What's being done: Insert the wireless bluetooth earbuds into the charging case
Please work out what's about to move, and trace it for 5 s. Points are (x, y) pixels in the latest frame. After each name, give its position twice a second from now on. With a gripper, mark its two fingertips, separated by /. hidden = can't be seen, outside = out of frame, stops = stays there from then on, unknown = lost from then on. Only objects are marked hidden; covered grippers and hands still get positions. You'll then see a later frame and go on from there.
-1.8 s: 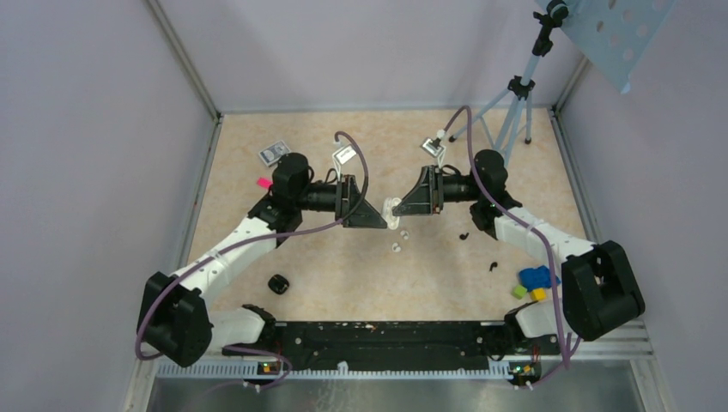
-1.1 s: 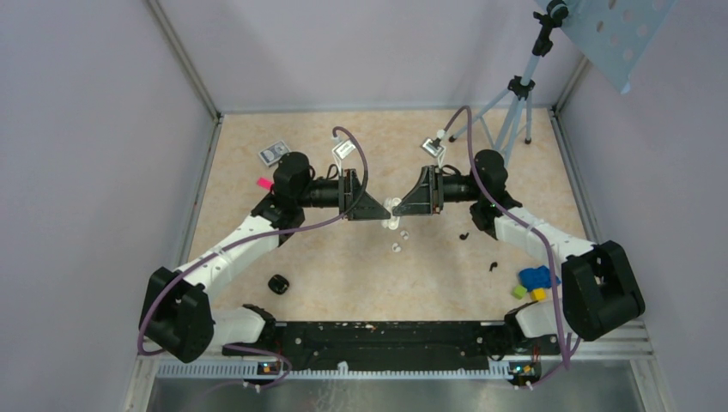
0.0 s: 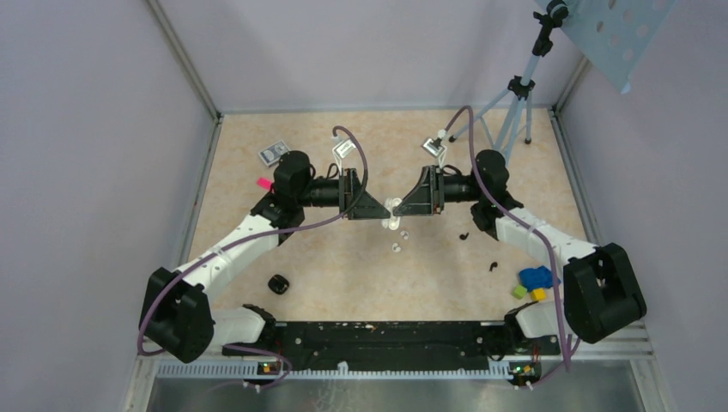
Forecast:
white charging case: (391, 213) (392, 214) (392, 214) (391, 214) (391, 214) (387, 209) (378, 208) (374, 214) (372, 219) (370, 223) (368, 229)
robot's left gripper: (388, 211)/(390, 213) (388, 211)/(390, 212) (388, 211)/(390, 212) (388, 211)/(390, 212) (389, 212)/(390, 212) (385, 206)/(387, 206) (373, 204)/(375, 203) (370, 214)/(373, 213) (367, 219)/(370, 218) (365, 222)/(369, 221) (364, 229)/(368, 227)
robot's right gripper: (392, 212)/(391, 211) (392, 212)/(391, 211) (392, 212)/(391, 211) (392, 213)/(391, 212) (392, 213)/(391, 212) (391, 214)/(391, 212) (402, 200)/(420, 199) (451, 220)/(482, 225) (465, 226)/(495, 236) (488, 243)/(506, 262) (493, 245)/(510, 263)

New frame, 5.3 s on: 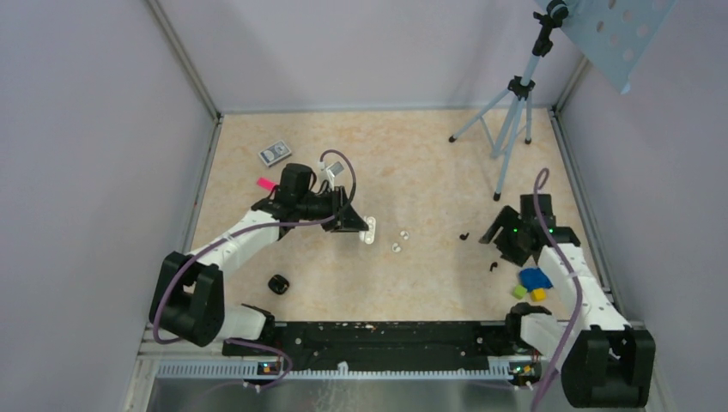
white charging case: (367, 230) (348, 232) (348, 239) (349, 239) (349, 239) (355, 240) (367, 231) (373, 215) stops
white earbud: (404, 234) (404, 234) (404, 234) (402, 236) (399, 238) (410, 230) hidden (391, 216) (384, 219) (379, 219) hidden
robot's left gripper: (364, 228)/(367, 227) (344, 230)/(348, 229) (344, 237)/(348, 235) (344, 237)/(349, 235) (345, 237)/(349, 235) (351, 238)/(354, 236) (363, 230)/(367, 229) (369, 212)/(372, 211) stops
robot's right gripper: (481, 240)/(500, 254) (414, 232)/(420, 231) (409, 232)/(414, 231) (403, 233)/(408, 232) (398, 233)/(400, 233) (409, 226)/(409, 225) (410, 215)/(410, 215) (395, 214)/(396, 213) (384, 218)/(384, 218) stops

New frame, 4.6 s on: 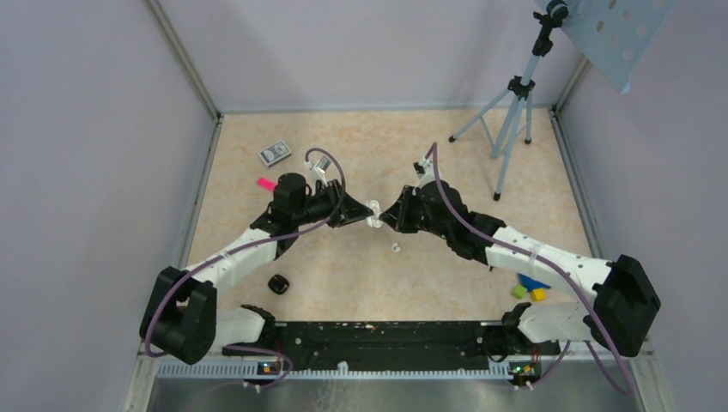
white charging case: (374, 214) (373, 215) (373, 216) (372, 216) (371, 216) (371, 217) (370, 227) (361, 248) stops
robot's left gripper: (369, 214)/(373, 211) (369, 213)/(372, 210) (369, 215)/(372, 213) (368, 216)/(371, 214) (368, 217)/(371, 214) (368, 217)/(371, 215) (365, 225)/(369, 223) (356, 247)/(360, 245) stops
robot's right gripper: (381, 216)/(382, 216) (379, 216)/(380, 216) (378, 219)/(379, 219) (378, 219)/(379, 219) (376, 220)/(378, 220) (376, 220)/(382, 220) (393, 222)/(410, 222) (400, 247)/(408, 246) (389, 248)/(393, 246) stops

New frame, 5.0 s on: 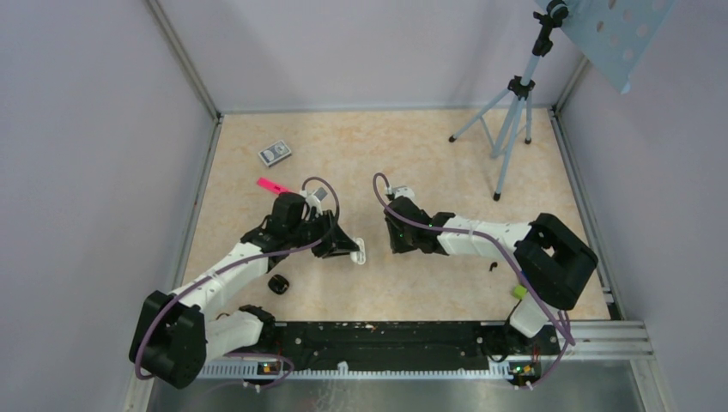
white charging case: (358, 252) (358, 252) (362, 252) (368, 243) (369, 242) (369, 242) (368, 246) (374, 242) (394, 208) (411, 168) (413, 167)
robot's left gripper: (354, 250)/(358, 248) (354, 250)/(358, 248) (359, 250)/(363, 249) (364, 240)/(368, 240) (365, 241)/(368, 241) (365, 241)/(368, 240) (363, 244)/(367, 243) (365, 246)/(368, 245) (391, 207)/(394, 204) (411, 154)/(414, 152) (407, 166)/(410, 163)
robot's right gripper: (392, 245)/(397, 244) (399, 245)/(401, 244) (396, 230)/(396, 230) (375, 236)/(376, 236) (376, 235)/(376, 235) (372, 232)/(372, 232) (366, 233)/(373, 233) (374, 225)/(390, 225) (446, 214)/(467, 221) (456, 225)/(478, 233) (447, 227)/(469, 234)

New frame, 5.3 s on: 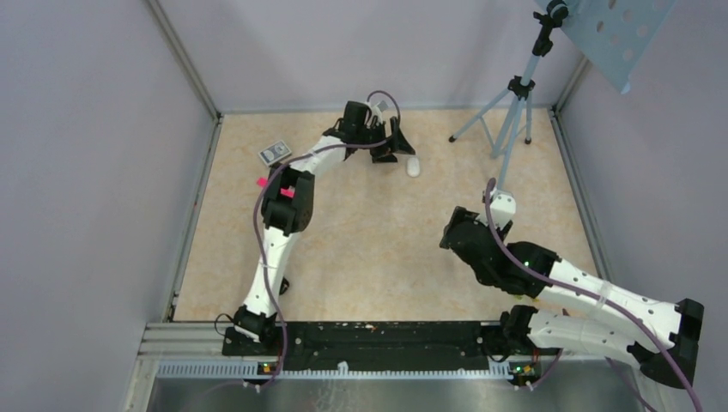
black charging case: (279, 283) (279, 283) (279, 283) (279, 283) (279, 283) (280, 280) (287, 275) (340, 254) (377, 219) (382, 214) (383, 213)
robot's left gripper: (397, 160)/(413, 152) (353, 161)/(379, 162) (278, 277)/(310, 263) (272, 298)/(295, 277) (279, 289)/(296, 272) (277, 290)/(295, 269) (276, 283)/(287, 269) (340, 256)/(351, 247) (376, 220)/(386, 212) (378, 216)/(388, 208) (375, 215)/(387, 205)
robot's right gripper: (448, 227)/(476, 233) (440, 221)/(467, 227) (412, 221)/(436, 222) (411, 226)/(433, 227) (411, 229)/(432, 230) (413, 232)/(434, 233) (414, 234)/(435, 235) (410, 236)/(432, 237) (393, 232)/(411, 233) (379, 218)/(394, 218) (379, 213)/(380, 214)

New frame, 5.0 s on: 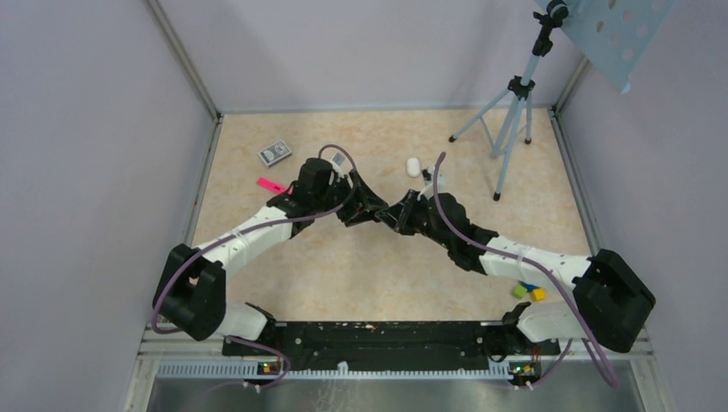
robot's left gripper: (375, 216)/(387, 205) (356, 206)/(373, 199) (377, 217)/(384, 219) (392, 228)/(395, 229) (392, 224)/(395, 225) (393, 222)/(394, 223) (384, 208)/(386, 207) (384, 202)/(385, 200) (384, 200)/(385, 198) (378, 203)/(384, 195) (374, 210)/(379, 211)
robot's right gripper: (379, 214)/(381, 214) (405, 210)/(407, 210) (399, 222)/(399, 221) (395, 223)/(395, 222) (395, 225)/(395, 224) (396, 226)/(396, 225) (399, 217)/(403, 214) (388, 208)/(394, 207) (387, 203)/(389, 203) (389, 206)/(389, 206) (400, 219)/(400, 219)

